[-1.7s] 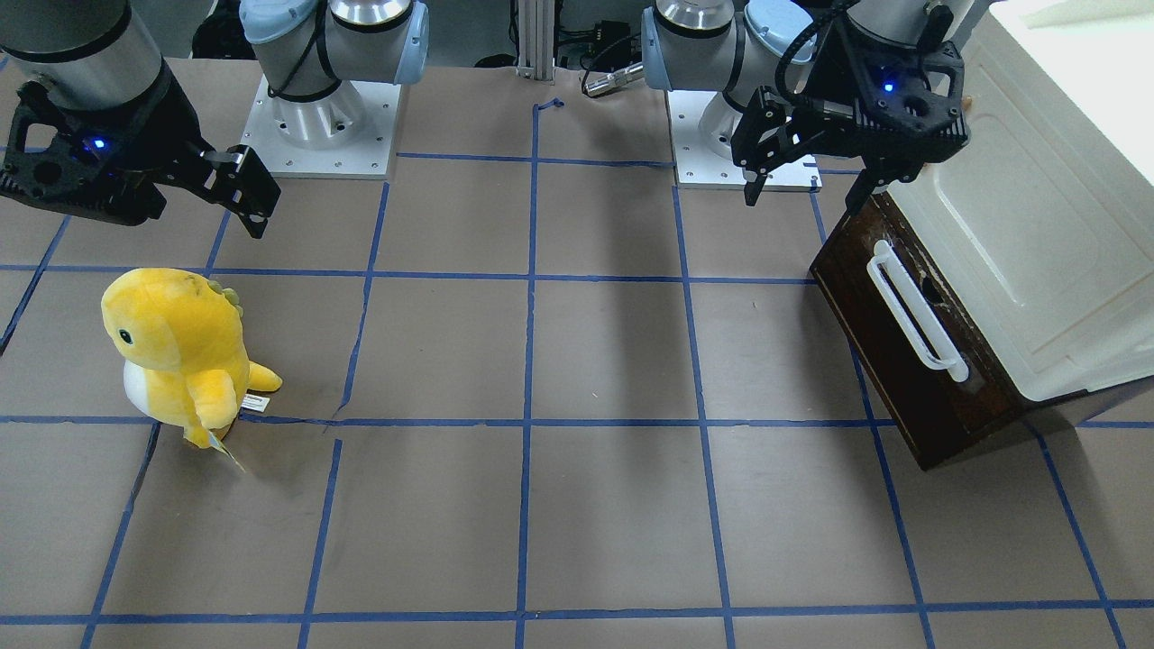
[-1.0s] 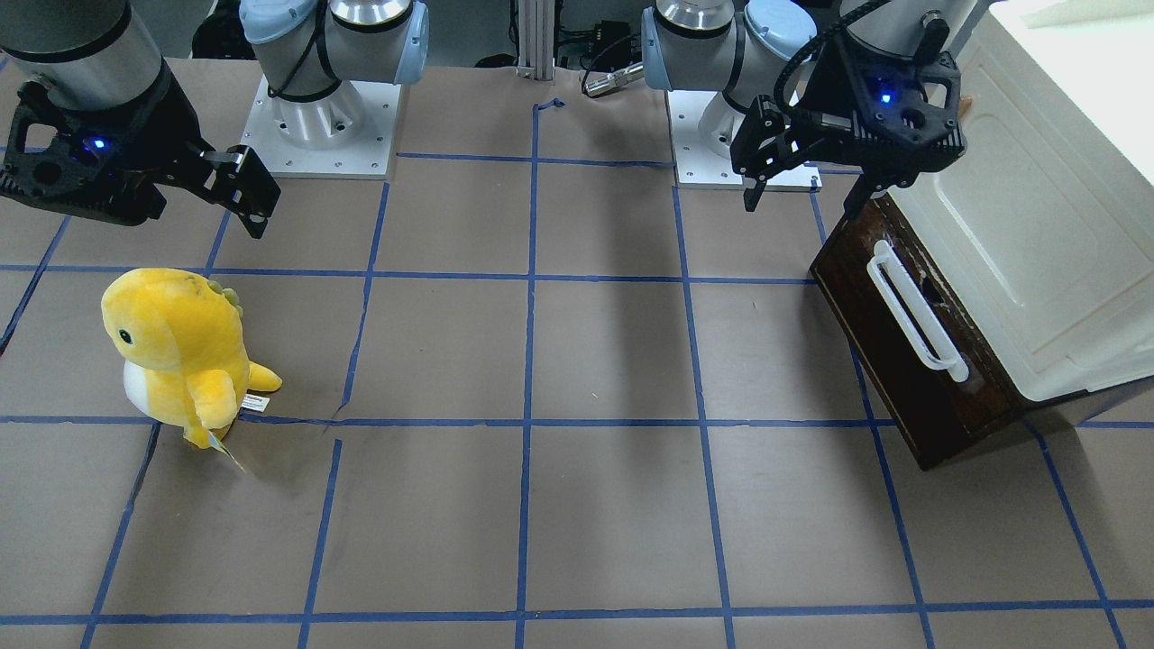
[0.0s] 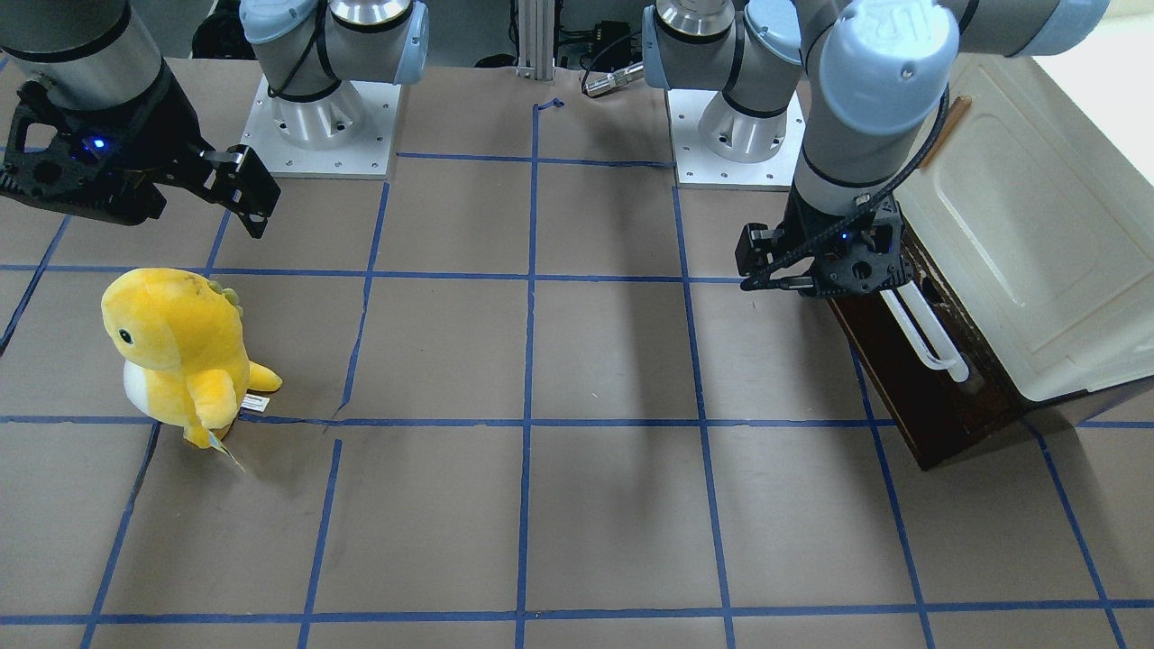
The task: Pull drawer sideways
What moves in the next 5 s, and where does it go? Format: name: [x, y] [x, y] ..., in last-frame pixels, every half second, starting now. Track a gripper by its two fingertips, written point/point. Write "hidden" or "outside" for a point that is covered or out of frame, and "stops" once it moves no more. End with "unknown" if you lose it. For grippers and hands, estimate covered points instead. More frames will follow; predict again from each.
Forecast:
robot's left gripper: [847, 270]/[767, 282] [872, 294]/[795, 311] [891, 309]/[815, 323] [941, 321]/[866, 344] [931, 326]/[862, 351] [936, 322]/[872, 347] [938, 313]/[876, 337] [951, 308]/[890, 331] [950, 314]/[894, 335] [945, 318]/[902, 334] [940, 321]/[909, 333]

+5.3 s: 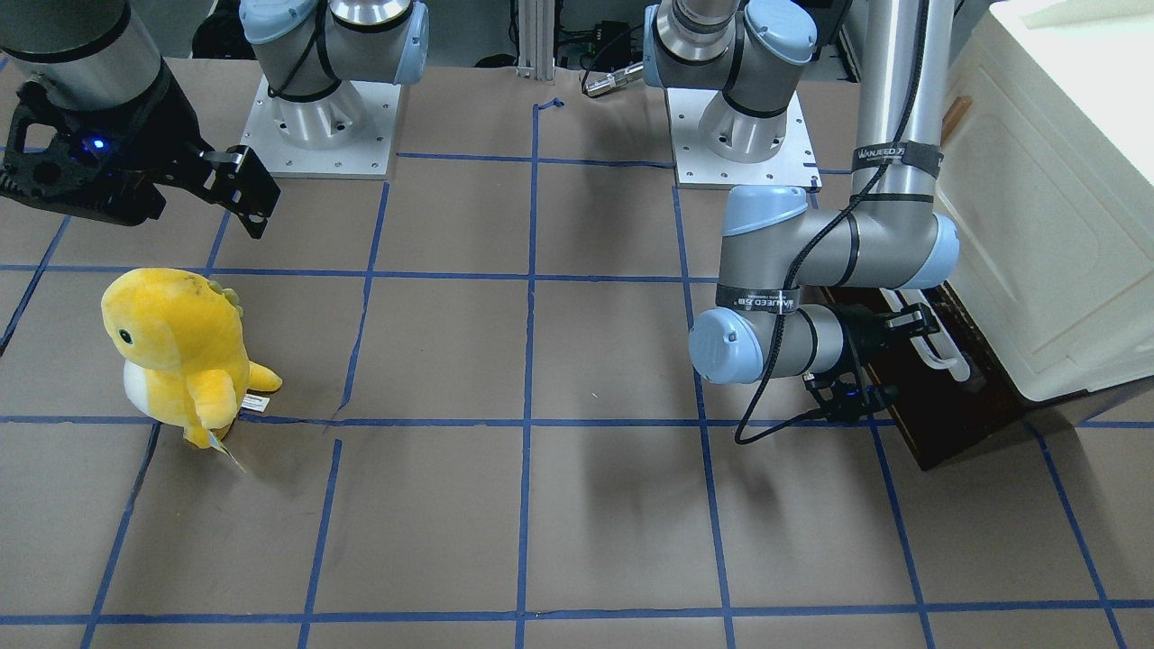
dark brown drawer with white handle: [934, 315] [934, 315] [934, 316] [933, 317] [931, 318] [929, 318] [927, 319] [924, 321] [917, 323] [910, 325] [905, 327]
robot's left gripper: [939, 322]/[912, 332] [933, 325]/[916, 331] [931, 326]/[917, 331] [928, 330]/[914, 335] [929, 335]/[915, 340] [927, 336]/[913, 341] [920, 340]/[906, 346] [916, 343]/[902, 348] [905, 345]/[891, 350] [885, 348]/[871, 353] [877, 354]/[863, 359]

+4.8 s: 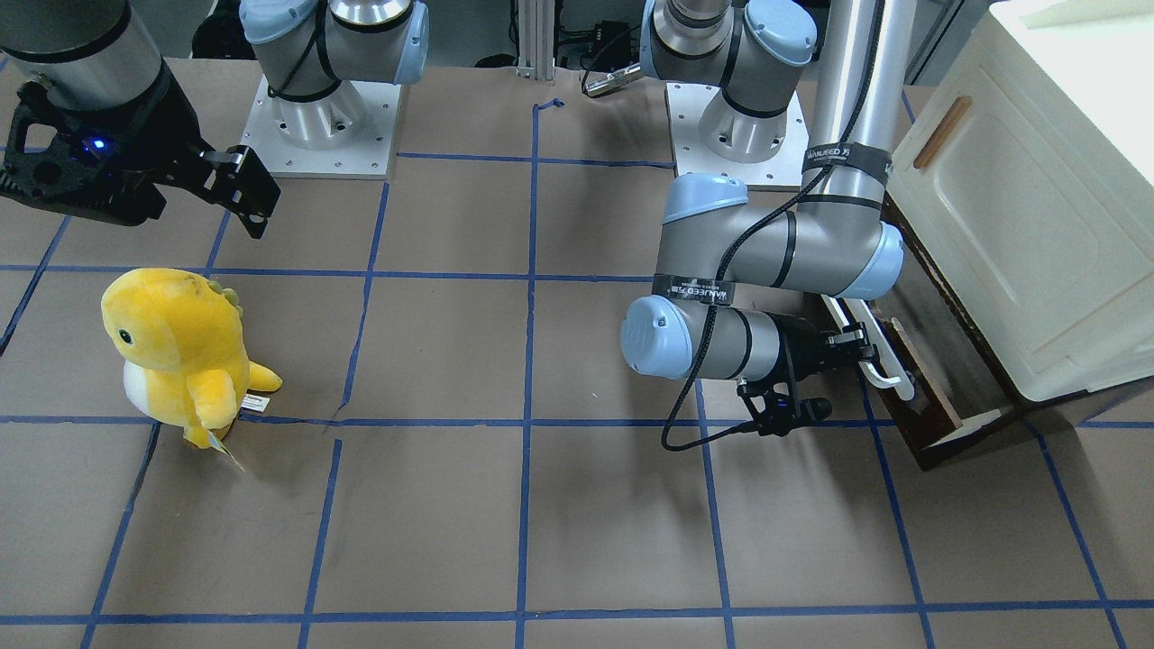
robot's left gripper: [878, 353]/[864, 358] [876, 356]/[862, 361] [869, 358]/[855, 363] [864, 362]/[850, 367] [863, 366]/[848, 371] [861, 367]/[847, 372] [863, 368]/[846, 374] [879, 360]/[823, 376] [855, 348]/[773, 358] [895, 276]/[803, 279] [900, 241]/[811, 241]

